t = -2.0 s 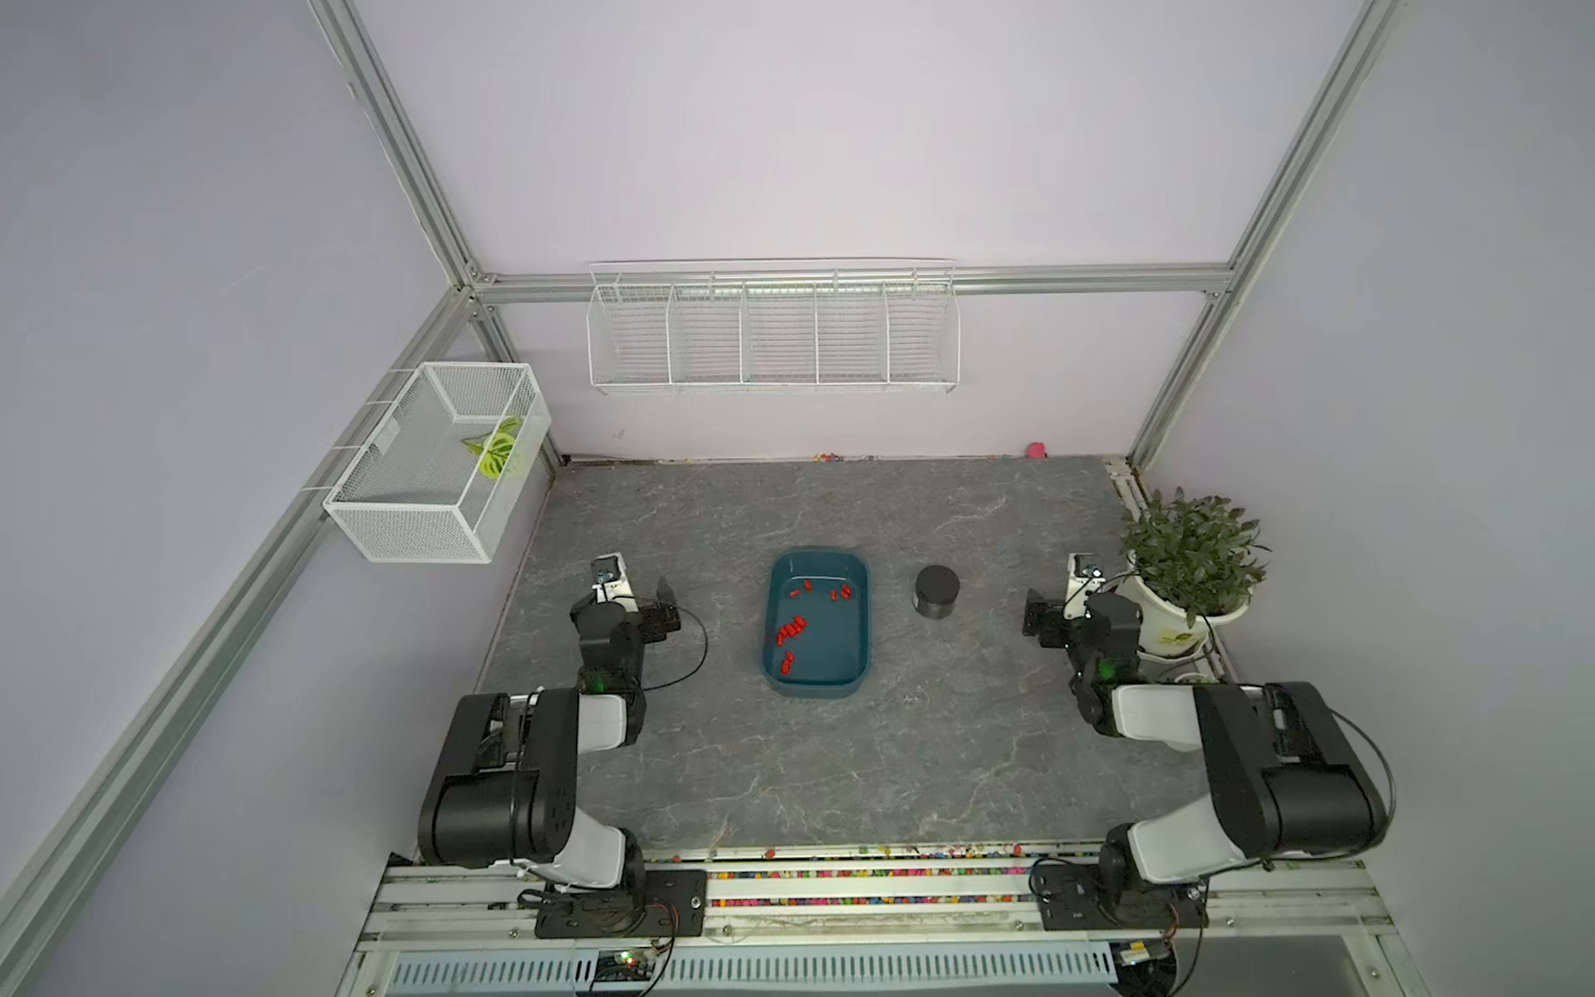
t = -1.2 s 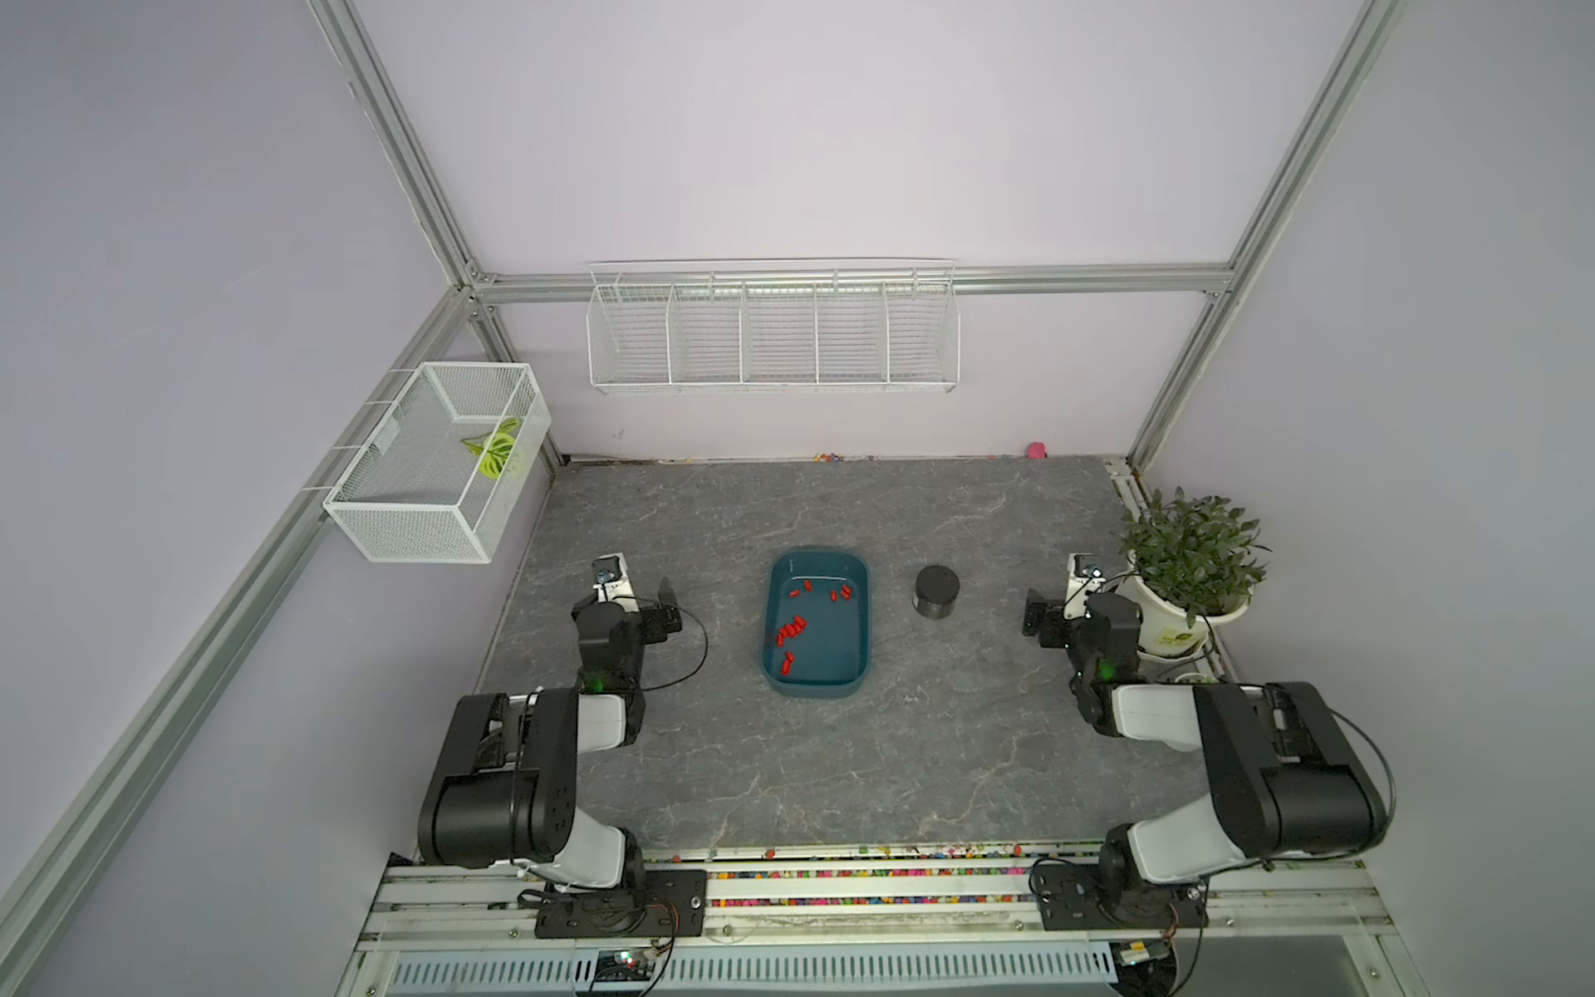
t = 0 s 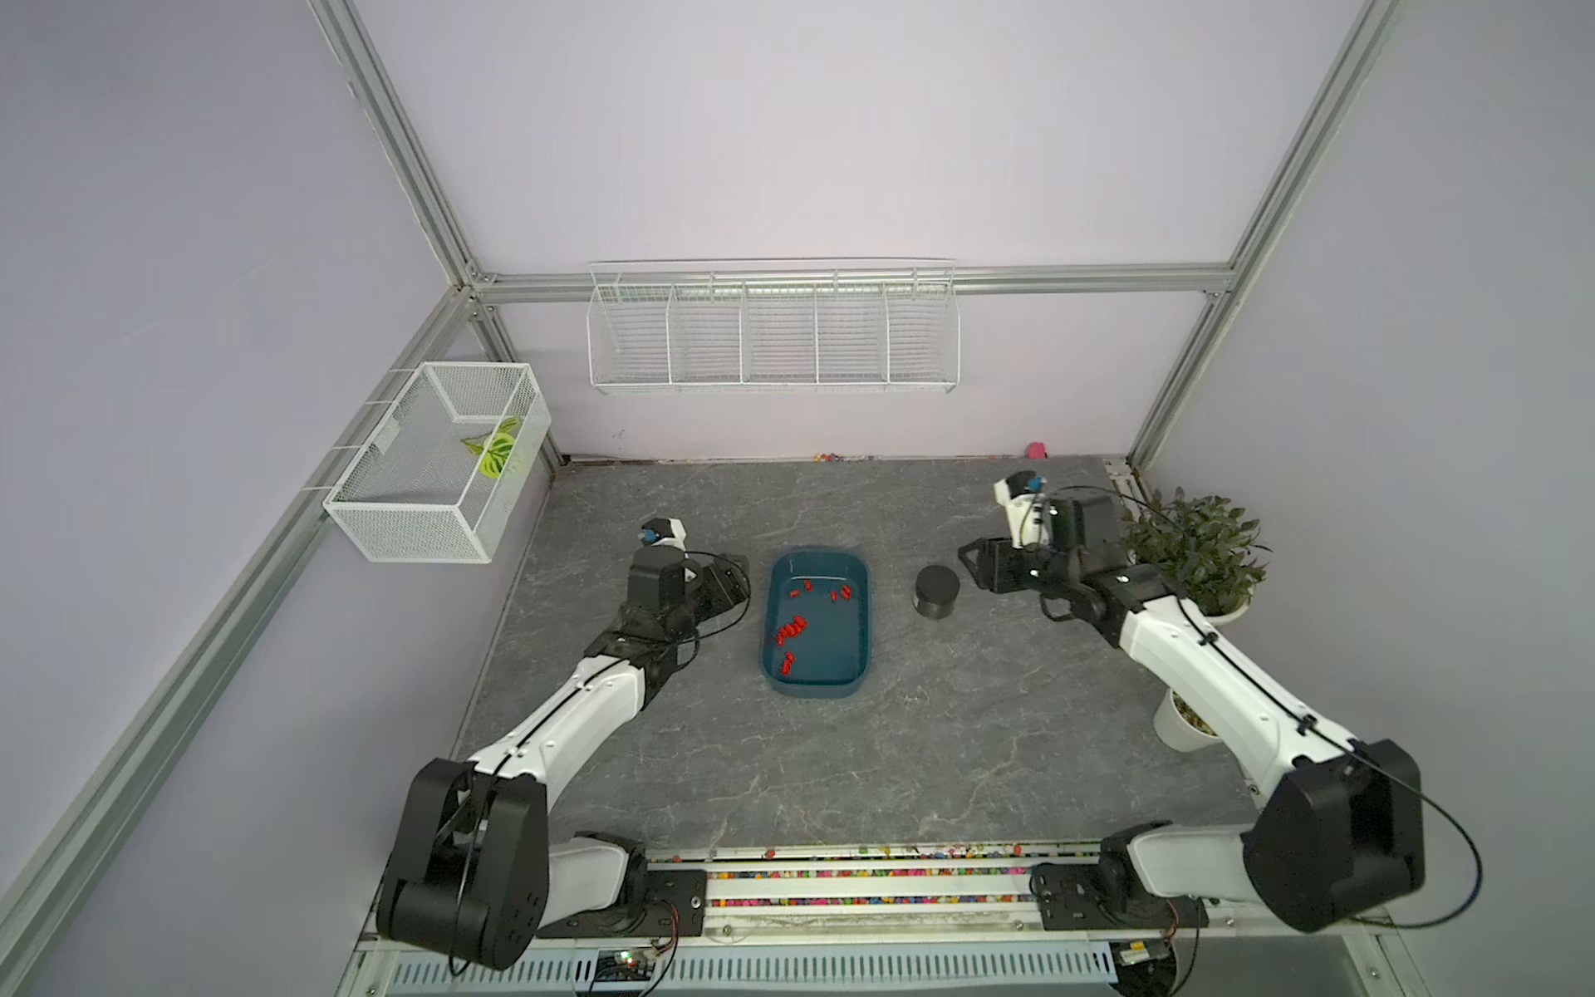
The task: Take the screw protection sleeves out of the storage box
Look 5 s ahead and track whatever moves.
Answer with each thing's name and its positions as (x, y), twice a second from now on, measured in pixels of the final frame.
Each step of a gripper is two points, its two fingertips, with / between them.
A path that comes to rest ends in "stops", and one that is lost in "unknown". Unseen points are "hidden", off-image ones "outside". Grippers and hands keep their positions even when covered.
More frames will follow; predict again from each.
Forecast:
left gripper: (740, 563)/(748, 591) (750, 578)/(755, 601) (705, 591)/(708, 613) (700, 602)/(703, 620) (709, 599)/(712, 616) (721, 593)/(725, 610) (725, 591)/(730, 608) stops
right gripper: (974, 581)/(960, 551) (850, 613)/(835, 591) (815, 613)/(802, 598) (808, 621)/(798, 607) (805, 624)/(795, 612) (803, 627)/(795, 616) (802, 627)/(796, 620) (802, 626)/(797, 621) (802, 626)/(797, 621) (812, 621)/(807, 616) (860, 623)/(855, 618)

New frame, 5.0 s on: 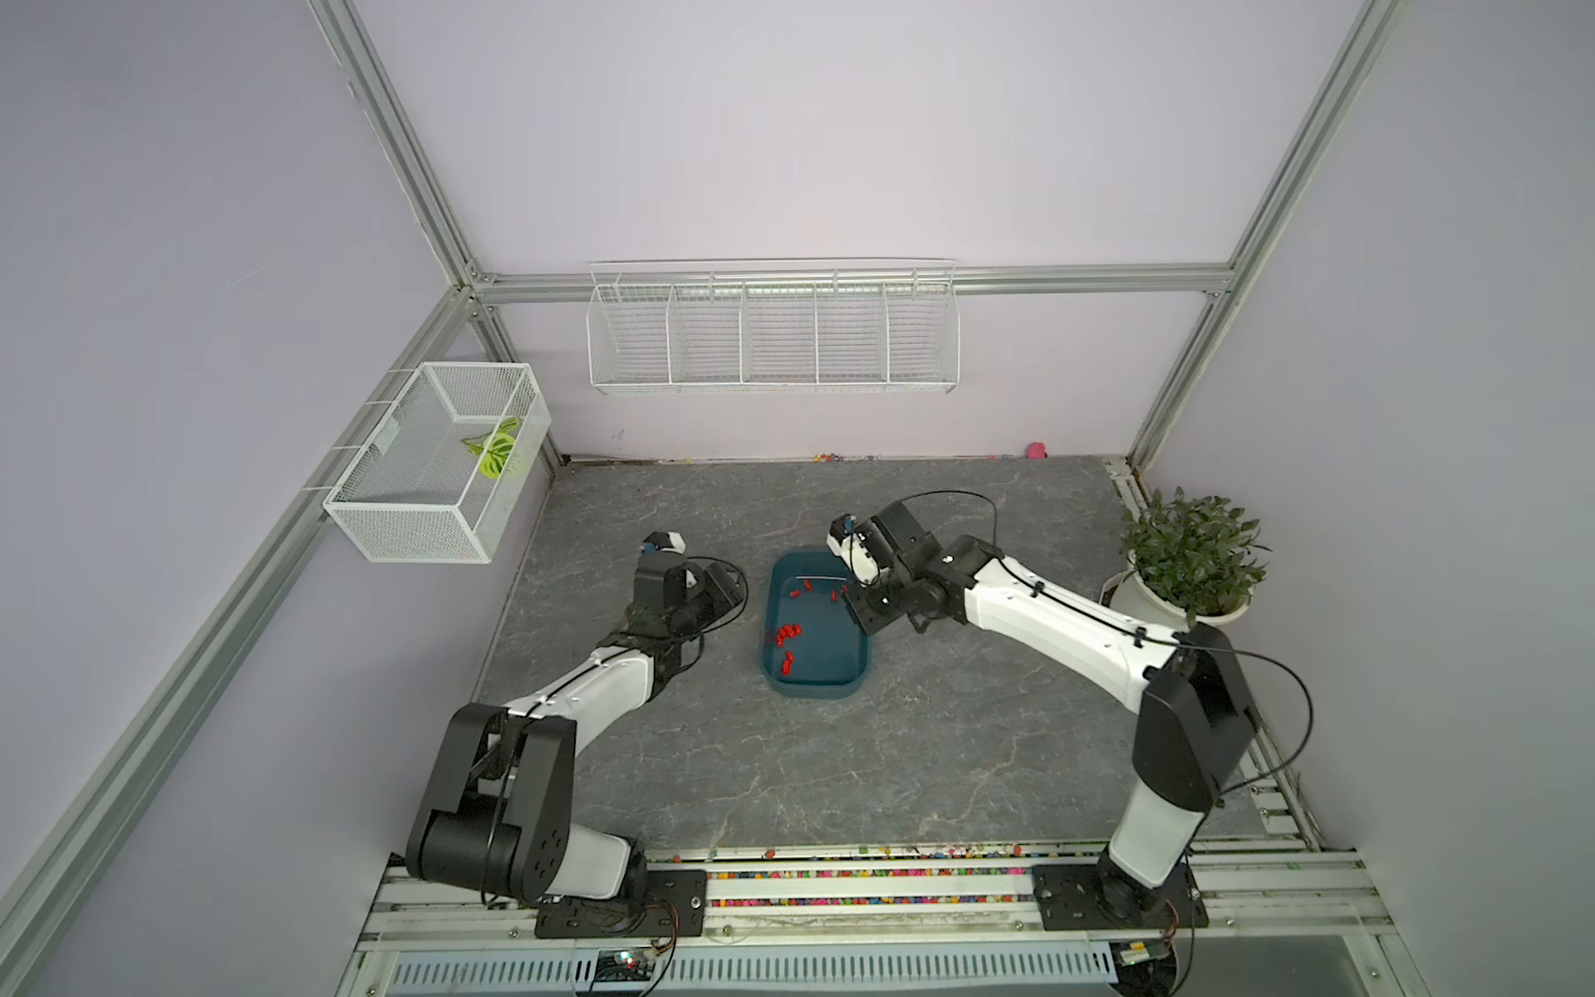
left gripper: (733, 583)/(738, 601) (751, 585)/(756, 604) (763, 586)/(768, 606) (765, 586)/(770, 606) (766, 586)/(770, 605) (767, 586)/(771, 604) (768, 586)/(772, 603) (767, 587)/(772, 603) (764, 592)/(768, 606) (756, 609)/(757, 618) (758, 615)/(758, 623)
right gripper: (860, 623)/(855, 618) (883, 639)/(878, 634) (895, 646)/(890, 641) (897, 645)/(892, 640) (891, 644)/(886, 638) (890, 646)/(884, 637) (888, 648)/(882, 636) (872, 644)/(864, 631) (854, 634)/(844, 619) (812, 626)/(800, 611) (793, 626)/(781, 611)

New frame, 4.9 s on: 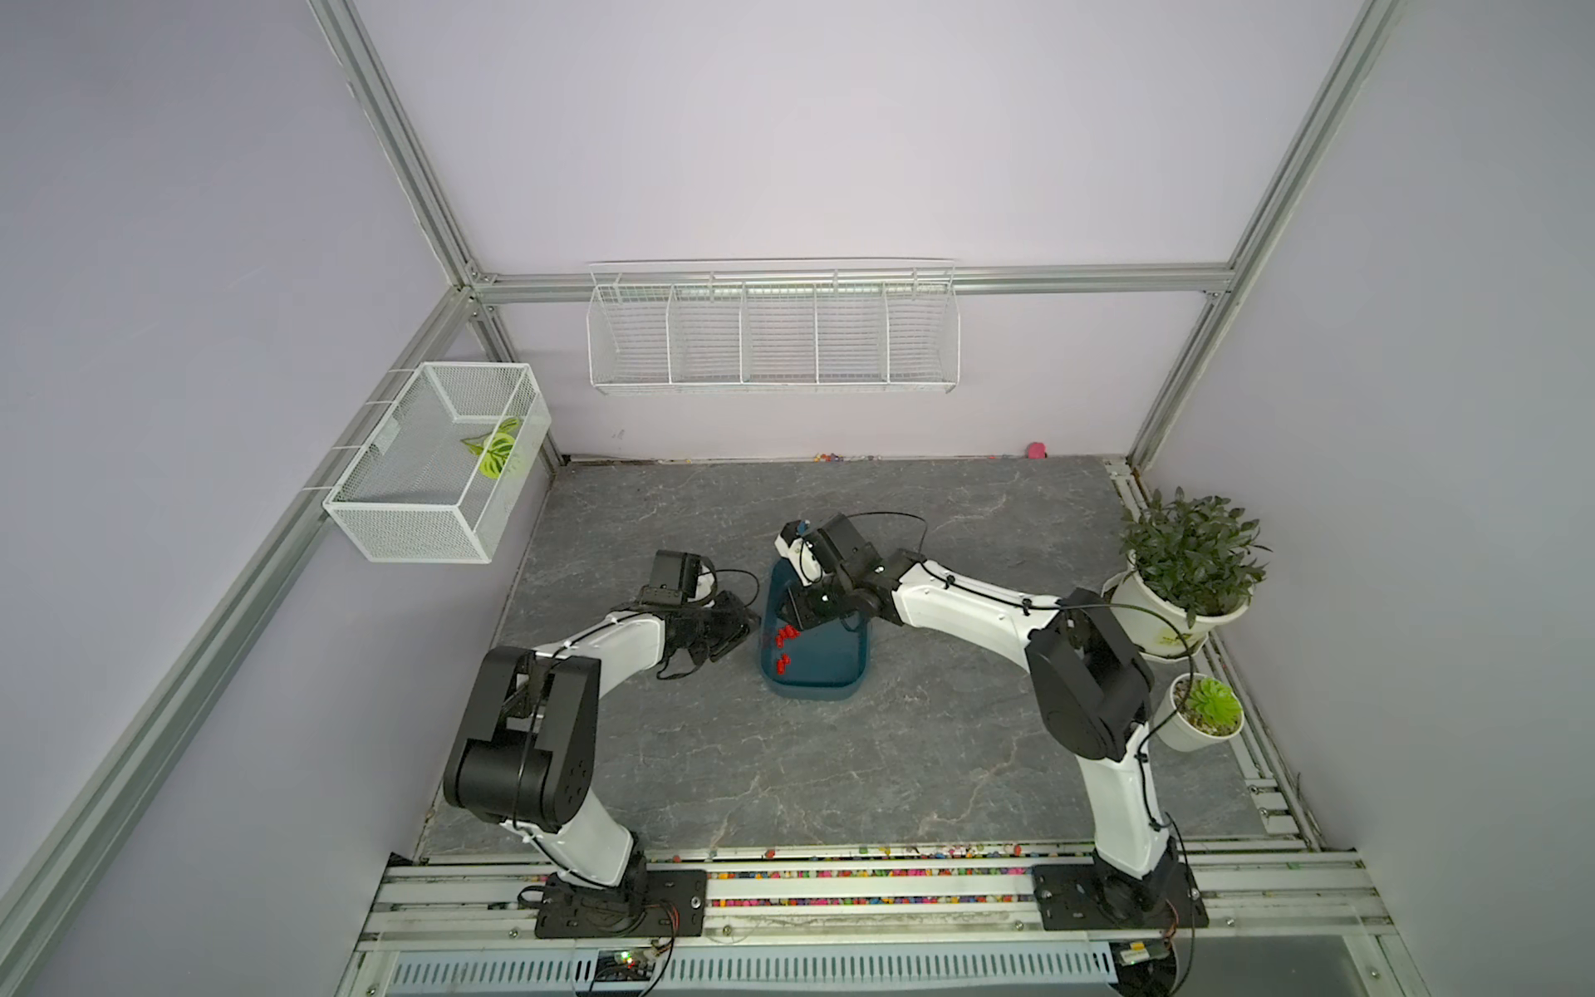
right gripper: (793, 623)/(780, 608) (793, 633)/(784, 620) (793, 636)/(785, 623) (791, 634)/(785, 625) (790, 633)/(785, 627) (790, 633)/(785, 628) (792, 633)/(787, 628) (802, 629)/(797, 624) (833, 625)/(828, 620) (891, 637)/(886, 632) (903, 642)/(899, 637)

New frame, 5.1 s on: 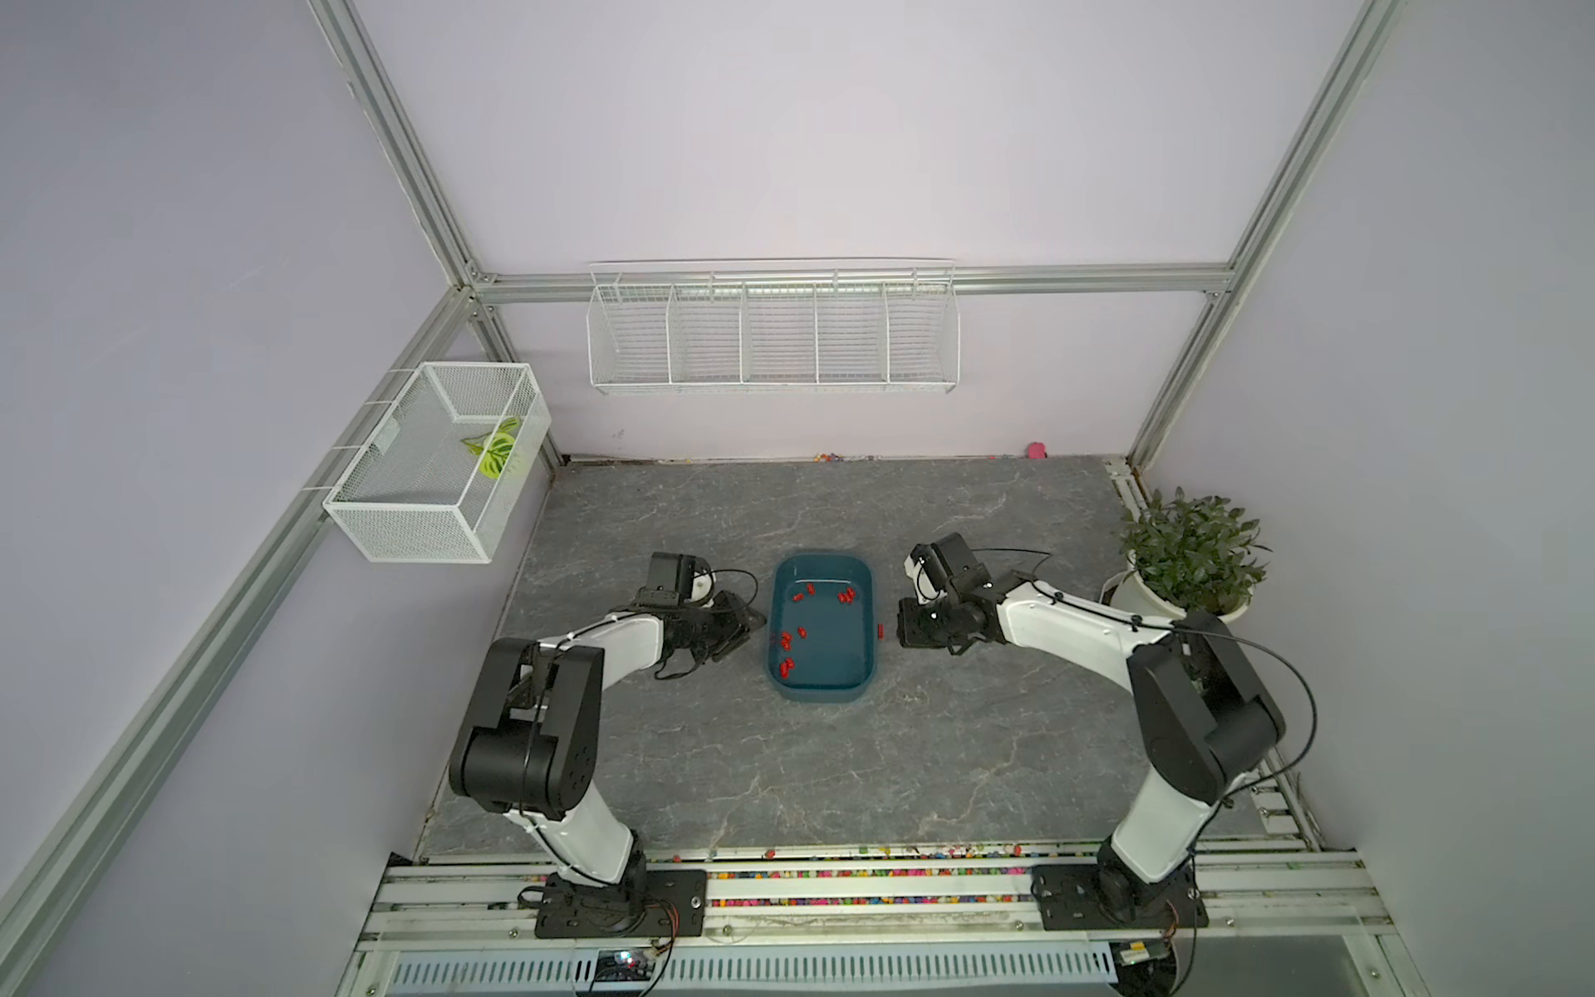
right gripper: (902, 643)/(897, 638) (895, 641)/(890, 636) (895, 641)/(890, 636) (892, 646)/(887, 633) (886, 639)/(881, 625) (870, 636)/(864, 621) (827, 627)/(817, 612) (807, 635)/(797, 621) stops

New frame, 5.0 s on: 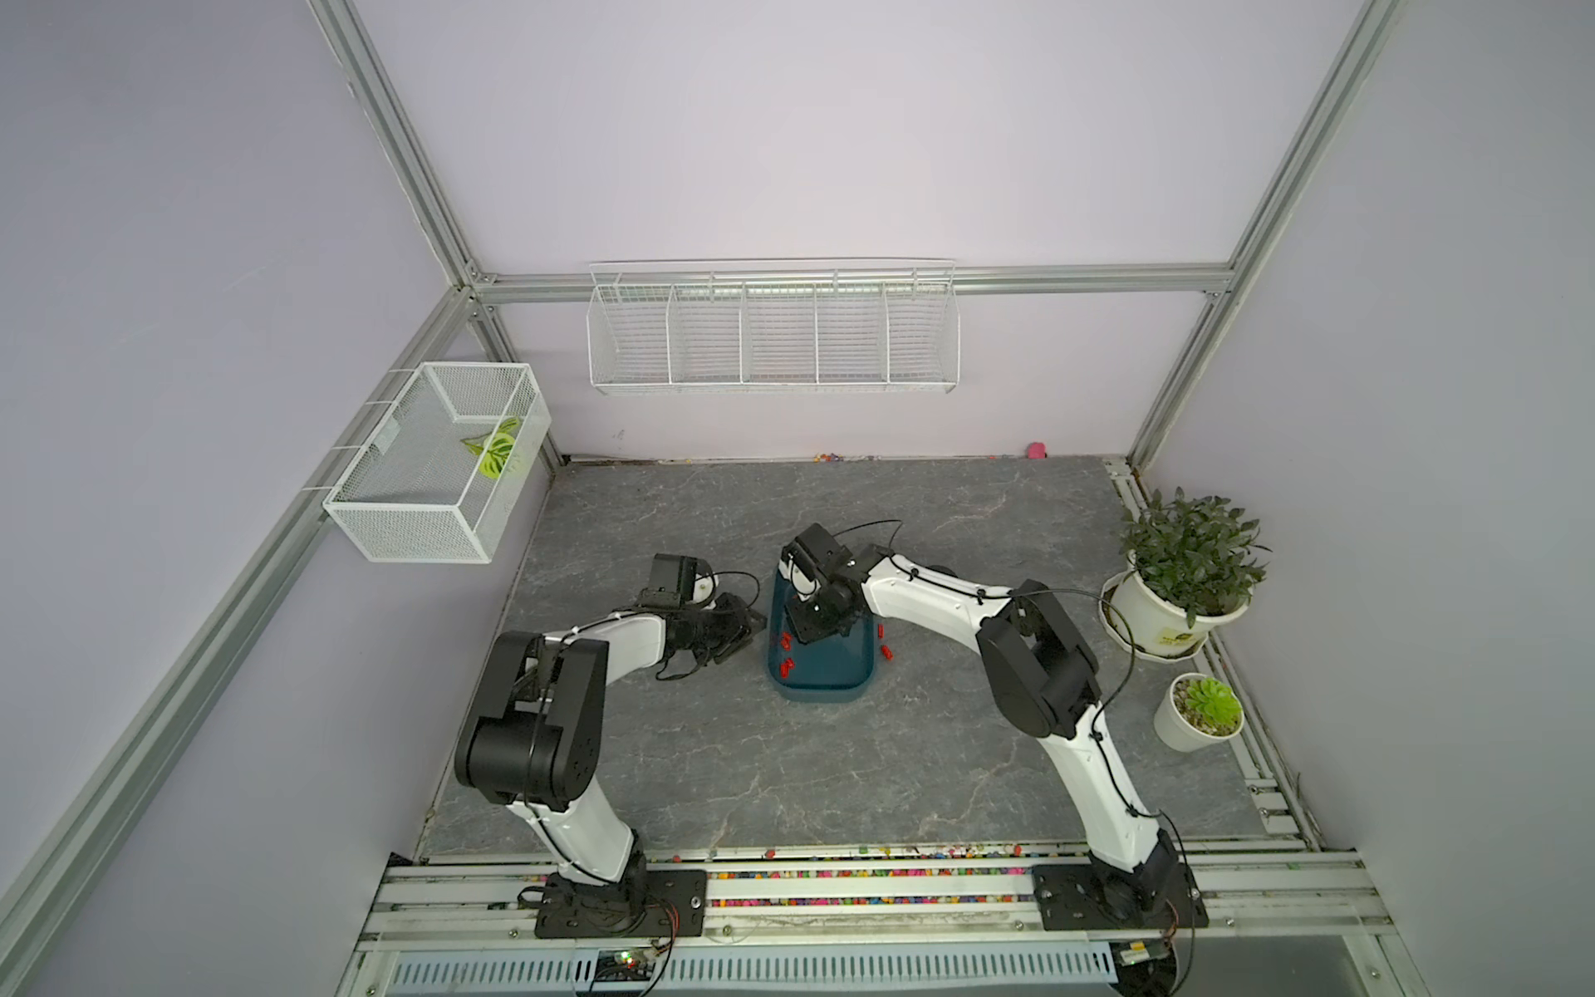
right gripper: (800, 638)/(795, 633) (800, 638)/(795, 633) (821, 634)/(816, 629) (846, 632)/(841, 627) (889, 639)/(884, 634) (896, 641)/(892, 636) (893, 643)/(888, 638) (892, 644)/(886, 637) (892, 645)/(885, 636) (884, 634)/(876, 621) (854, 630)/(845, 617)

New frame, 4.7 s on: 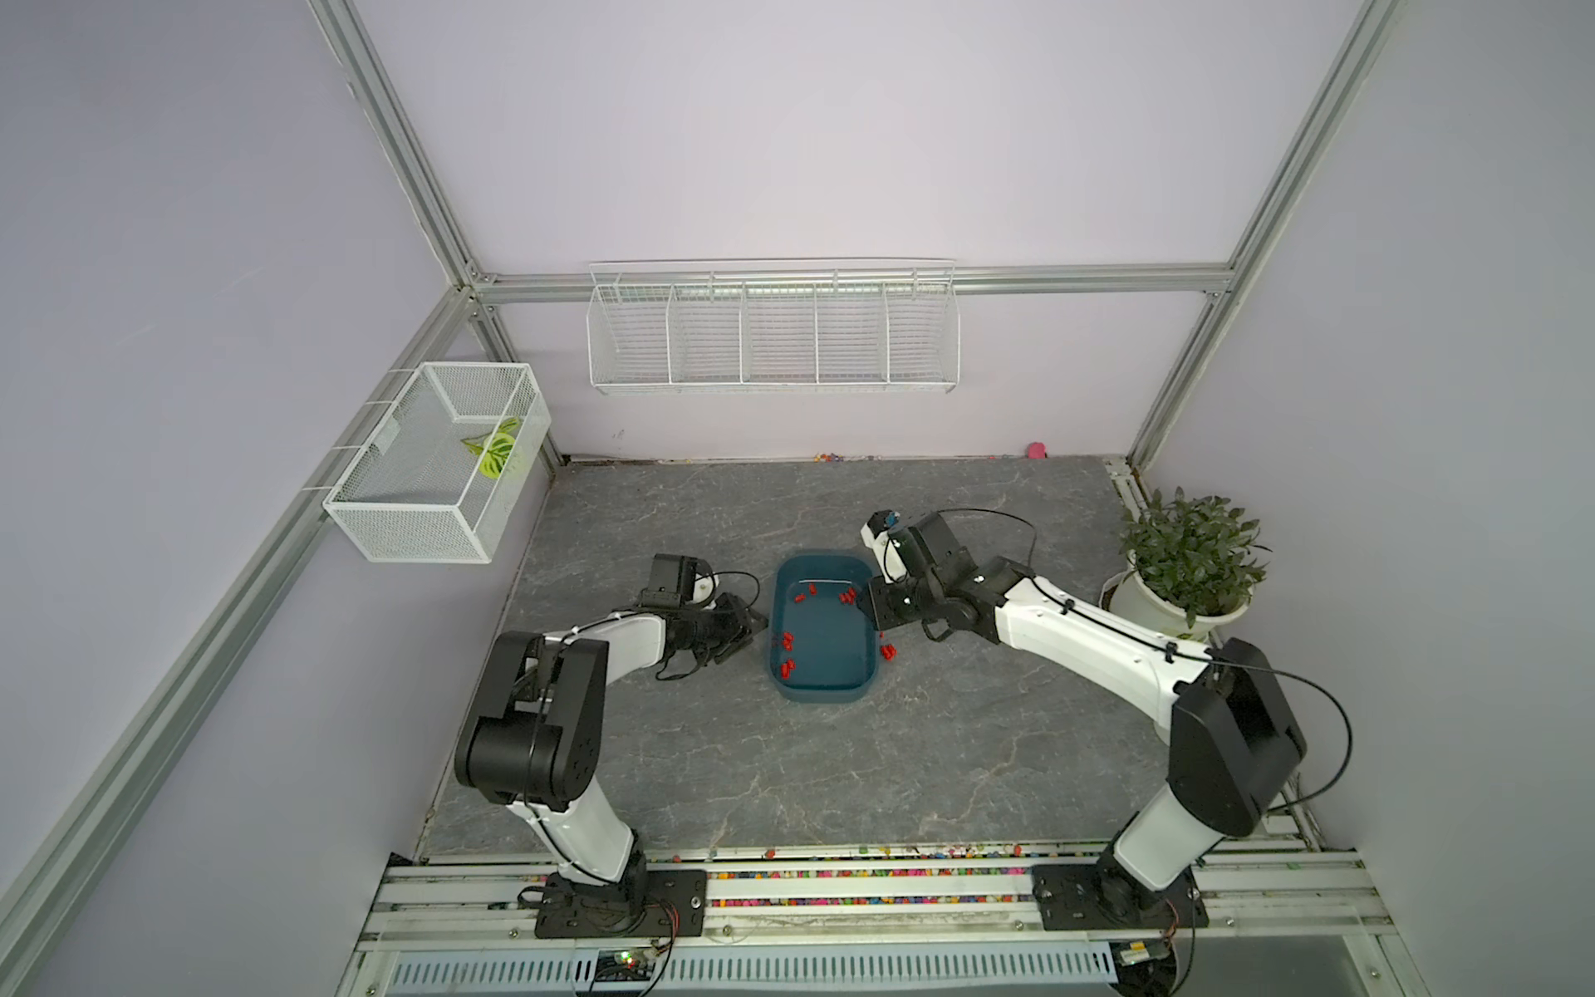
right gripper: (880, 628)/(872, 613) (836, 632)/(827, 619) (793, 636)/(783, 626) (791, 638)/(781, 628) (793, 639)/(783, 629) (792, 641)/(785, 632) (791, 641)/(786, 636) (794, 642)/(789, 637) (807, 638)/(802, 633) (856, 635)/(851, 630) (890, 628)/(885, 623)

